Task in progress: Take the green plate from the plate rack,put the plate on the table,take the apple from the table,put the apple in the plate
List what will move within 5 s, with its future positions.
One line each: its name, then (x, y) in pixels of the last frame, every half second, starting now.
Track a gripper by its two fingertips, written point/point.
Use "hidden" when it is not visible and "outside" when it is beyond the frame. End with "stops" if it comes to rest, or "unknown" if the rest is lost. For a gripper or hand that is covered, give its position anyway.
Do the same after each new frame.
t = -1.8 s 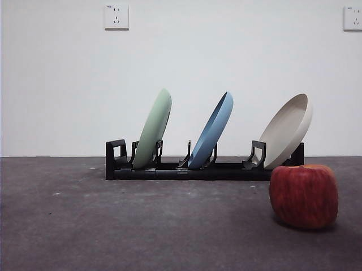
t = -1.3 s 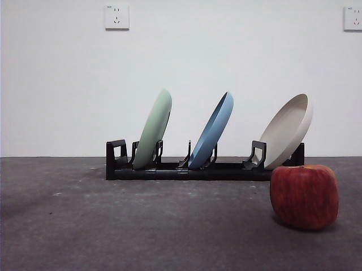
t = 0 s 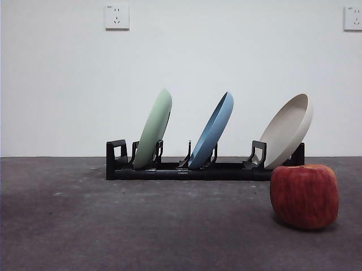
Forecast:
green plate: (153, 129) (153, 129) (153, 129) (153, 129) (153, 129) (153, 129) (153, 128) (153, 121) (152, 102) (136, 59) (116, 61)
left gripper: outside outside (46, 4)/(71, 0) (103, 34)/(133, 20) (139, 81)/(171, 68) (148, 105)/(177, 98) (156, 107)/(172, 106) (162, 99)/(168, 101) (157, 75)/(164, 77) (143, 27)/(150, 29) (134, 38)/(139, 42)

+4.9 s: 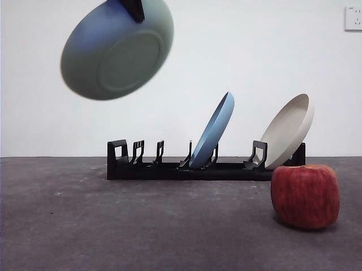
green plate: (117, 46) (117, 120) (144, 181) (148, 201) stops
red apple: (304, 196) (304, 196) (304, 196) (304, 196) (304, 196) (304, 196) (305, 196) (306, 196) (307, 185) (300, 151) (247, 120)
left gripper: (135, 19)/(140, 22) (133, 111)/(137, 118) (149, 178)/(153, 194) (163, 173)/(171, 216) outside outside outside outside outside outside outside
right gripper: outside outside outside outside (329, 29)/(361, 40) (302, 98)/(346, 109) (281, 168)/(336, 173) (280, 196)/(336, 194) (281, 194)/(337, 188) (274, 159)/(329, 153) (220, 126)/(273, 123)

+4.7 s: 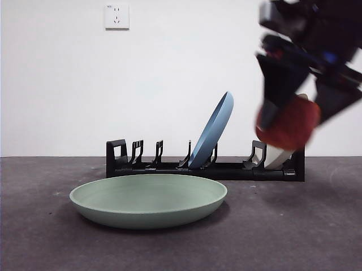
red apple: (288, 122) (220, 119) (179, 155) (163, 179) (155, 180) stops
right gripper: (261, 129)/(317, 124) (194, 124)/(245, 123) (155, 162)/(202, 157) (141, 191)/(187, 179) (140, 147)/(192, 144) outside outside outside outside outside outside

